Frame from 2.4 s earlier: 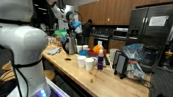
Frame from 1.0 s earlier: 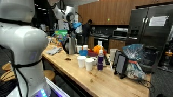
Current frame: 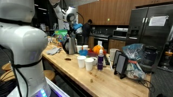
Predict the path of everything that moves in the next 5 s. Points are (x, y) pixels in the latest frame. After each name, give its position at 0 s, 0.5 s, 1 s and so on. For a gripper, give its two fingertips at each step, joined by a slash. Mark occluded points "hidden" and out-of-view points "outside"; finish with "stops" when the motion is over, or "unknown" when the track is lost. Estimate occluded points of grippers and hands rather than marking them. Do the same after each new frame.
gripper: (74, 34)/(70, 37) (74, 34)/(70, 36) (73, 30)/(69, 33) (71, 28)/(67, 30) (66, 28)/(62, 30) (62, 30)/(58, 31) (63, 31)/(59, 32) stops

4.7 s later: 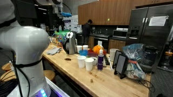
gripper: (63, 31)/(59, 32) (63, 31)/(59, 32) (63, 31)/(59, 32) (62, 31)/(58, 33) (60, 32)/(58, 35) (64, 30)/(63, 33) (69, 31)/(69, 35) (71, 33)/(70, 37) (68, 34)/(66, 37) (67, 32)/(65, 34) (69, 33)/(67, 35)

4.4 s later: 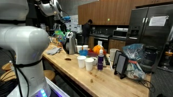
gripper: (67, 33)/(65, 34) (68, 32)/(66, 34) (71, 33)/(70, 35) (71, 34)/(70, 36) (71, 35)/(70, 37) (71, 36)/(70, 38) (71, 36)/(69, 39) (71, 37)/(69, 39) (70, 36)/(69, 38) (69, 33)/(68, 35) (69, 29)/(68, 31)

